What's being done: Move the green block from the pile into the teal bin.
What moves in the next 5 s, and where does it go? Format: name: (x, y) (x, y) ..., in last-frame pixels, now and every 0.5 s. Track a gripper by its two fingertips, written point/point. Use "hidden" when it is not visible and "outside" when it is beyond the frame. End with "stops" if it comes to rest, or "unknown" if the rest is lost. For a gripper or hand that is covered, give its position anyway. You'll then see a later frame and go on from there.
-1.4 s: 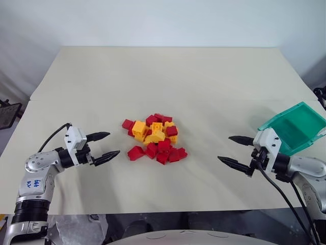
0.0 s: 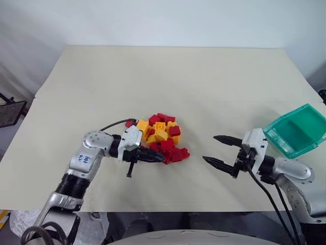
green block: hidden hidden hidden (158, 128) (158, 128) (158, 128) (157, 129) (167, 115) (210, 134) (220, 153) (219, 152)
pile of red and yellow blocks: (158, 138) (160, 136) (162, 134) stops
left gripper: (163, 156)/(165, 160) (158, 143)/(160, 148) (148, 133)/(151, 140) (139, 126)/(143, 136) (147, 125)/(149, 136) (155, 124)/(156, 137) (161, 123)/(161, 137) (170, 107)/(173, 124) (213, 129)/(215, 143) (207, 111)/(209, 134) (177, 120)/(179, 144)
right gripper: (213, 137)/(202, 157) (214, 136)/(203, 155) (216, 134)/(204, 153) (216, 131)/(205, 151) (217, 132)/(205, 151) (218, 133)/(205, 151) (219, 134)/(204, 151) (222, 135)/(208, 152) (263, 129)/(243, 143) (265, 129)/(244, 143) (248, 132)/(231, 148)

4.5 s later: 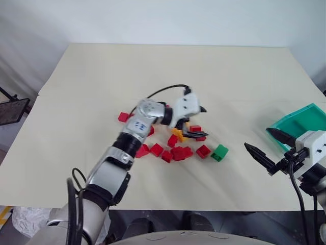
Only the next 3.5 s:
green block: (220, 153) (219, 152) (219, 152) (219, 151) (238, 142) (308, 120) hidden hidden
left gripper: (207, 111)/(209, 134) (177, 120)/(179, 144) (148, 129)/(149, 155) (141, 130)/(143, 156) (148, 127)/(152, 153) (181, 115)/(188, 139) (172, 107)/(180, 130) (137, 110)/(145, 131)
right gripper: (265, 129)/(244, 143) (248, 132)/(231, 148) (230, 136)/(218, 153) (222, 140)/(212, 154) (235, 136)/(226, 145) (302, 117)/(289, 122) (296, 112)/(278, 121) (259, 119)/(242, 138)

